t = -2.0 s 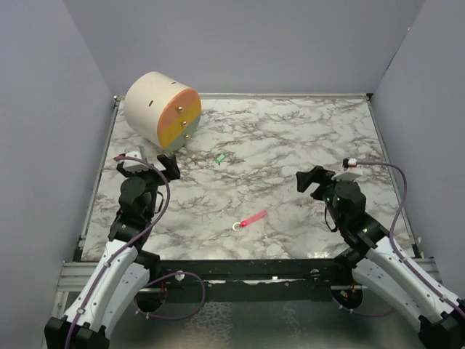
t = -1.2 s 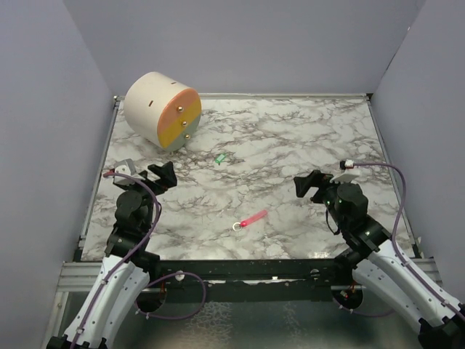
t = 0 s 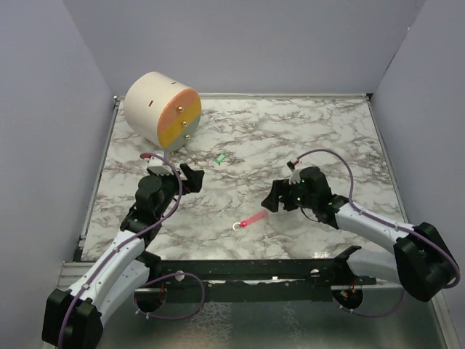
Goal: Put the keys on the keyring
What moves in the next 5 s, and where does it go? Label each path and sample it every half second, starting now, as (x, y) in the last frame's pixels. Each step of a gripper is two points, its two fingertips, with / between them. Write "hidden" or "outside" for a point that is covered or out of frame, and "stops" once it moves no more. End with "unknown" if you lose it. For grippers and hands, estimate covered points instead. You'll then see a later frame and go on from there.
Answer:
keyring with pink strap: (251, 220) (251, 220) (249, 221) (256, 198) (261, 184) (263, 183) (264, 181) (264, 180) (265, 180) (266, 186) (267, 179)
robot's left gripper: (181, 171)/(203, 170) (187, 174)/(209, 174) (190, 175)/(211, 176) (196, 177)/(218, 179) (216, 177)/(238, 184) (222, 178)/(244, 186) (223, 178)/(245, 187) (223, 179)/(245, 187) (225, 177)/(247, 185) (229, 178)/(250, 188) (244, 179)/(263, 194)
robot's right gripper: (263, 203)/(279, 199) (260, 212)/(273, 209) (260, 214)/(264, 213) (262, 194)/(263, 194) (268, 181)/(268, 180) (272, 179)/(273, 178) (274, 177)/(275, 177) (275, 177)/(276, 177) (276, 177)/(277, 177) (274, 183)/(275, 183) (273, 175)/(274, 174)

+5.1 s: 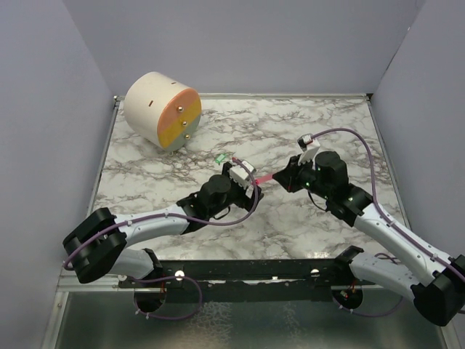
keyring with pink strap: (267, 177) (270, 178) (270, 179) (271, 177) (272, 177) (273, 176) (275, 176) (275, 176) (275, 176) (277, 172) (279, 167)
robot's left gripper: (245, 178)/(264, 194) (251, 174)/(267, 190) (249, 172)/(266, 189) (240, 163)/(260, 177) (252, 167)/(268, 184) (267, 170)/(280, 188) (277, 170)/(286, 183) (279, 174)/(282, 179) (280, 176)/(281, 178) (277, 166)/(279, 168) (282, 147)/(284, 149)
robot's right gripper: (274, 175)/(275, 175) (276, 176)/(277, 175) (278, 176)/(279, 175) (280, 174)/(281, 174) (278, 175)/(279, 175) (279, 173)/(280, 173) (279, 173)/(280, 173) (280, 175)/(281, 174) (279, 175)/(283, 174) (285, 170)/(298, 166) (281, 184)/(294, 180)

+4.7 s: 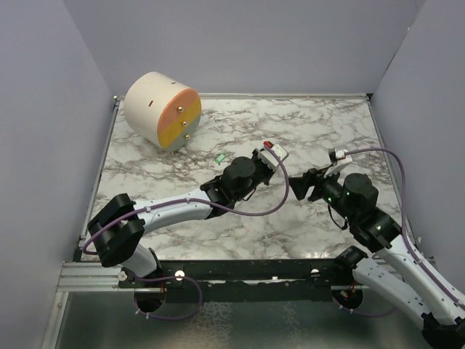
keyring with pink strap: (278, 169) (280, 165) (283, 164) (285, 164) (289, 166) (292, 167) (293, 167) (293, 167) (293, 166) (296, 160) (297, 154)
robot's left gripper: (277, 156)/(280, 158) (284, 147)/(287, 149) (285, 150)/(287, 151) (287, 150)/(290, 152) (290, 152)/(293, 154) (294, 152)/(296, 154) (295, 152)/(298, 153) (296, 152)/(298, 153) (297, 152)/(299, 154) (283, 140)/(304, 155) (240, 135)/(269, 145)
robot's right gripper: (288, 178)/(303, 173) (278, 188)/(289, 184) (277, 177)/(286, 173) (276, 174)/(284, 170) (275, 171)/(282, 167) (273, 169)/(279, 166) (273, 167)/(277, 165) (273, 165)/(277, 164) (275, 164)/(276, 163) (278, 162)/(279, 162) (282, 157)/(283, 157)

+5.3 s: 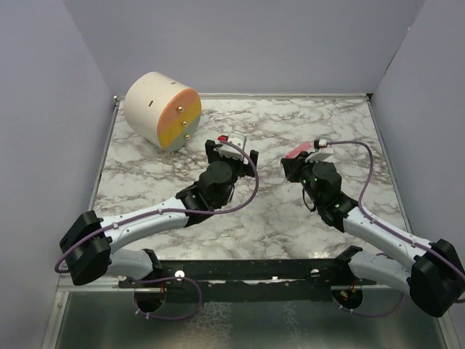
robot's left gripper: (226, 143)/(253, 150) (219, 153)/(241, 157) (217, 156)/(236, 157) (225, 155)/(236, 155) (221, 155)/(230, 155) (219, 152)/(227, 152) (223, 151)/(228, 150) (231, 157)/(234, 157) (226, 151)/(236, 151) (226, 151)/(236, 151) (223, 156)/(232, 155)

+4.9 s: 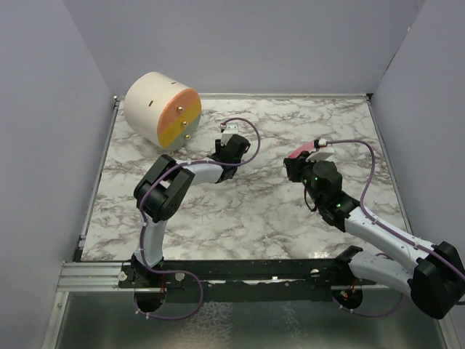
keyring with pink strap: (299, 152) (299, 152) (299, 152) (299, 152) (299, 152) (299, 152) (302, 150) (304, 155) (301, 158) (300, 163) (301, 162)
key with green tag: hidden hidden hidden hidden hidden hidden (250, 165) (259, 177) (265, 179) (268, 176) (268, 173)
robot's left gripper: (223, 156)/(232, 156) (222, 155)/(230, 155) (223, 154)/(230, 153) (224, 153)/(228, 153) (226, 152)/(226, 152) (227, 151)/(227, 151) (248, 151)/(248, 151) (260, 171)/(260, 171) (266, 173)/(266, 173) (269, 168)/(269, 168) (268, 165)/(268, 165)
robot's right gripper: (286, 158)/(288, 158) (286, 158)/(288, 158) (286, 158)/(288, 158) (286, 158)/(288, 158) (286, 158)/(288, 158) (286, 158)/(288, 158) (288, 155)/(290, 155) (291, 161)/(293, 161) (288, 165)/(290, 165) stops

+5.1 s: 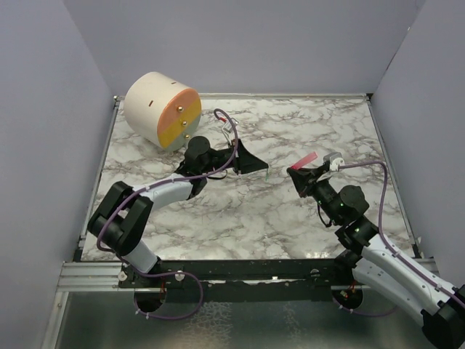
keyring with pink strap: (302, 162) (302, 162) (302, 163) (302, 167) (303, 167) (302, 165) (302, 163) (301, 161) (297, 158) (293, 158) (291, 156)
key with green tag: (267, 172) (270, 174) (271, 176) (276, 177) (279, 178) (278, 178) (276, 177) (273, 175) (266, 171) stops
robot's left gripper: (268, 164)/(268, 164) (270, 166)/(270, 166) (270, 168)/(270, 168) (275, 169)/(275, 169) (277, 171)/(277, 171) (278, 172)/(278, 172) (281, 172)/(281, 172) (275, 170)/(275, 170) (267, 165)/(267, 165) (269, 169)/(269, 169) (273, 171)/(273, 171)

